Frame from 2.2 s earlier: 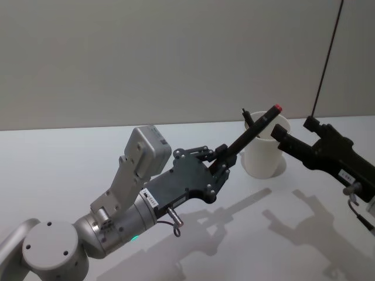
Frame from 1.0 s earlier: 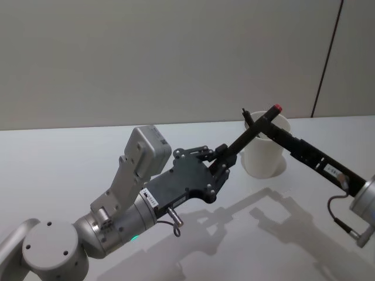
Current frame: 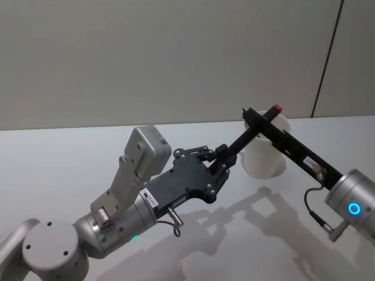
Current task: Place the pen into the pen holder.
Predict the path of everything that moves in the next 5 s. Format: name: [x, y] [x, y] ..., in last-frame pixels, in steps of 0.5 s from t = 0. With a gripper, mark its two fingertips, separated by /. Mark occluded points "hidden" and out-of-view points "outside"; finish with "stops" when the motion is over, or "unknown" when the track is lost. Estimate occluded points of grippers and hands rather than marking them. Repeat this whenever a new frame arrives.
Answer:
black marker pen with red ends: [244, 139] [244, 139] [244, 139] [244, 139] [244, 139] [244, 139] [244, 139] [245, 140] [250, 138] [259, 132] [285, 112]
robot's left gripper: [226, 151]/[232, 158] [226, 151]/[232, 158] [226, 151]/[232, 158] [226, 151]/[232, 158] [226, 151]/[232, 158] [226, 151]/[232, 158] [226, 151]/[232, 158] [224, 147]/[237, 160] [218, 140]/[245, 168] [215, 138]/[247, 171] [215, 138]/[247, 171]
robot's right gripper: [248, 112]/[268, 125] [244, 111]/[266, 124] [243, 115]/[265, 128] [239, 113]/[262, 127] [237, 113]/[258, 126] [242, 115]/[253, 122] [245, 118]/[251, 121] [246, 118]/[251, 121] [246, 118]/[251, 121] [260, 109]/[265, 112] [290, 89]/[295, 92]

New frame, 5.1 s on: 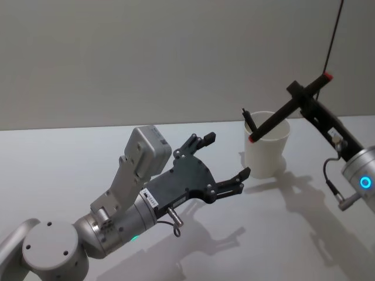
black marker pen with red ends: [290, 108] [306, 90] [314, 87] [302, 88] [293, 91] [286, 97] [272, 121] [253, 135] stops
robot's left gripper: [215, 138]/[247, 171] [215, 138]/[247, 171] [215, 138]/[247, 171] [215, 138]/[247, 171] [215, 138]/[247, 171] [215, 138]/[247, 171] [215, 138]/[247, 171] [215, 138]/[247, 171] [215, 138]/[247, 171] [213, 136]/[245, 169] [192, 120]/[226, 147]
robot's right gripper: [293, 85]/[298, 89] [310, 67]/[315, 70] [313, 61]/[320, 63] [297, 63]/[304, 63] [285, 70]/[293, 68] [278, 71]/[287, 68] [267, 79]/[280, 74] [255, 84]/[286, 73] [262, 81]/[301, 70] [282, 82]/[322, 73] [286, 111]/[325, 100]

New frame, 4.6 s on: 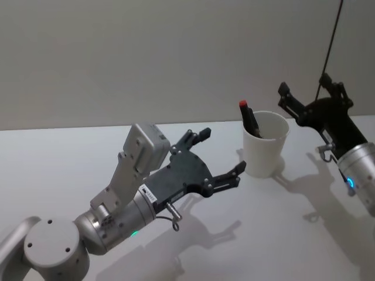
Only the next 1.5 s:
robot's left gripper: [210, 133]/[243, 166] [187, 117]/[222, 142] [162, 102]/[199, 122] [156, 99]/[193, 118]
robot's right gripper: [282, 85]/[322, 76] [287, 118]/[326, 107] [289, 130]/[328, 117] [288, 130]/[328, 117]

